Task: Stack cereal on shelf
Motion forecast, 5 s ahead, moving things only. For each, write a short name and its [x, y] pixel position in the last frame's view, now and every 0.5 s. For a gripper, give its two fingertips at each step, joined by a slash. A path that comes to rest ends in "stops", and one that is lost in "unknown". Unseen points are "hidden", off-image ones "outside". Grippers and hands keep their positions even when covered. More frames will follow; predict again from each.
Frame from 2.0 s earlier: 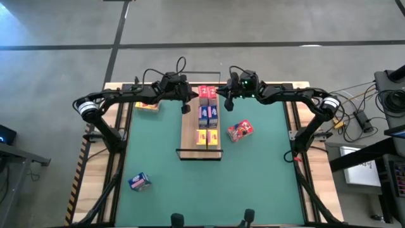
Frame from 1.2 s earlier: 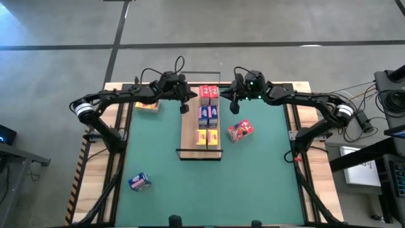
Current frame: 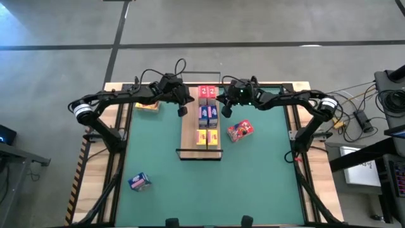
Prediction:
robot's left gripper: [194, 100]/[194, 100] [194, 100]/[194, 100] [195, 99]/[195, 99] [196, 99]/[196, 99] [196, 100]/[196, 100] [196, 99]/[196, 99] [198, 99]/[198, 99] [195, 102]/[195, 102] [195, 108]/[195, 108] [186, 106]/[186, 106] [167, 109]/[167, 109]
robot's right gripper: [216, 98]/[216, 97] [215, 98]/[215, 98] [214, 96]/[215, 95] [215, 95]/[216, 94] [218, 94]/[219, 93] [222, 94]/[222, 93] [221, 96]/[222, 95] [221, 107]/[222, 106] [217, 113]/[218, 112] [222, 110]/[222, 109] [222, 112]/[223, 111]

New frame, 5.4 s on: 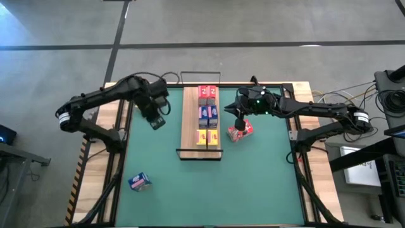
blue cereal box: [140, 182] [140, 182] [140, 182] hidden hidden hidden hidden [147, 168] [158, 156] [163, 143] [170, 134]
robot's left gripper: [156, 121]/[156, 121] [148, 151]/[148, 152] [138, 167]/[143, 178] [138, 176]/[143, 186] [136, 173]/[141, 185] [138, 176]/[142, 185] [139, 178]/[141, 185] [146, 173]/[148, 179] [152, 153]/[154, 160] [156, 143]/[158, 148] [162, 117]/[161, 122]

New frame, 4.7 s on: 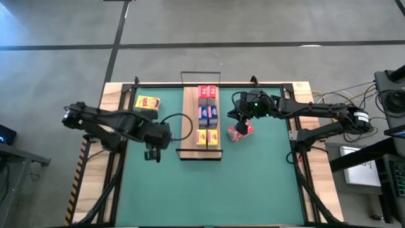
blue cereal box: [165, 137] [173, 131] [182, 125] [191, 118] [192, 118] [192, 118] [190, 120] [189, 122] [189, 122] [189, 121] [189, 118]
robot's left gripper: [159, 135]/[159, 141] [163, 111]/[162, 116] [177, 117]/[174, 121] [184, 121]/[180, 125] [186, 121]/[182, 124] [187, 115]/[181, 122] [185, 109]/[180, 117] [176, 122]/[175, 126] [180, 124]/[180, 124] [181, 122]/[181, 122] [184, 114]/[184, 114]

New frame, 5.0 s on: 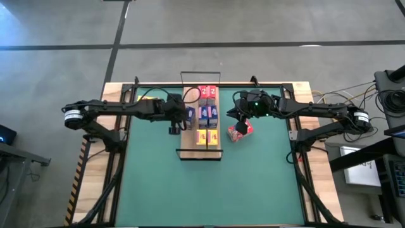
red cereal box: [240, 130] [240, 130] [240, 130] [240, 130] [240, 130] [240, 130] [240, 130] [240, 130] [239, 135] [239, 149] [237, 164]
robot's left gripper: [184, 114]/[184, 114] [184, 127]/[184, 127] [188, 126]/[188, 126] [182, 123]/[182, 123] [187, 119]/[187, 119] [183, 119]/[183, 119] [184, 117]/[184, 117] [182, 115]/[182, 115] [182, 116]/[182, 116] [186, 119]/[186, 119] [188, 145]/[188, 145]
robot's right gripper: [226, 114]/[226, 113] [226, 114]/[226, 113] [226, 114]/[226, 113] [226, 114]/[226, 113] [226, 114]/[226, 113] [229, 117]/[229, 116] [245, 121]/[246, 120] [246, 121]/[251, 118] [241, 124]/[247, 121] [241, 142]/[244, 138] [238, 155]/[241, 151]

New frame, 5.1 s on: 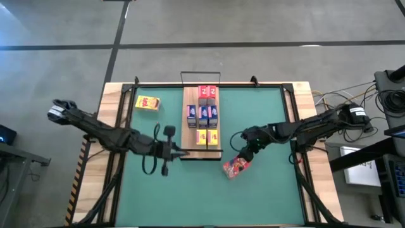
red cereal box: [236, 167] [235, 168] [235, 168] [231, 172] [227, 176] [223, 179] [220, 179] [218, 179] stops
robot's left gripper: [189, 152]/[189, 152] [201, 185]/[201, 185] [217, 197]/[217, 197] [219, 192]/[219, 192] [220, 185]/[220, 185] [216, 185]/[216, 185] [213, 184]/[213, 184] [207, 186]/[207, 186] [209, 185]/[209, 185] [207, 185]/[207, 185] [205, 185]/[205, 185]
robot's right gripper: [237, 157]/[240, 153] [241, 165]/[243, 161] [244, 171]/[247, 166] [244, 167]/[248, 161] [233, 179]/[235, 172] [236, 176]/[240, 171] [237, 175]/[241, 170] [231, 176]/[237, 170] [231, 176]/[236, 170] [231, 177]/[237, 171] [227, 176]/[233, 171]

